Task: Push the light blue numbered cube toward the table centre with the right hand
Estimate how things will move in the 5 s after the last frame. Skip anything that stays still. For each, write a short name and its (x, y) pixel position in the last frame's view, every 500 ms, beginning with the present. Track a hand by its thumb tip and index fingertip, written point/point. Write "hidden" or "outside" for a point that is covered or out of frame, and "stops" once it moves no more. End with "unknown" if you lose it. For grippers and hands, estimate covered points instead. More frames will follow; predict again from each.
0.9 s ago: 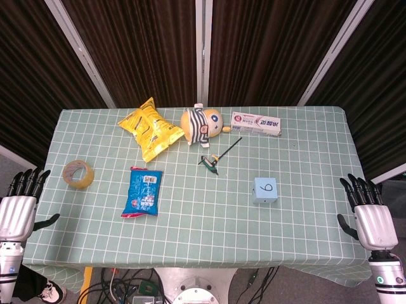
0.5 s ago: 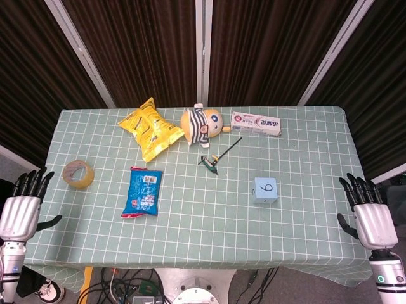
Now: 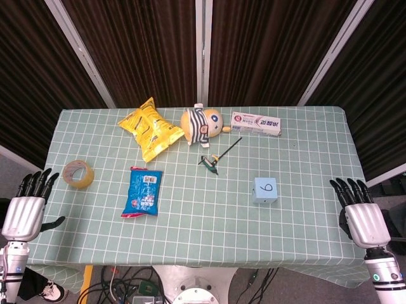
light blue numbered cube: (265, 190) (265, 190) (264, 190) (262, 189) (254, 187) (248, 181) (245, 176) (244, 173) (245, 169) (248, 167) (249, 167)
left robot hand: (65, 217)/(58, 174) (62, 219)/(57, 176) (63, 221)/(57, 177) (61, 221)/(55, 177) (58, 222)/(51, 178) (56, 221)/(49, 178) (54, 220)/(47, 177) stops
right robot hand: (341, 215)/(331, 181) (327, 216)/(312, 186) (307, 215)/(291, 192) (289, 216)/(274, 197) (274, 213)/(257, 196) (262, 206)/(246, 191) (252, 195)/(237, 182) (247, 187)/(232, 175) (246, 179)/(234, 165) (248, 174)/(237, 159) (257, 175)/(240, 155)

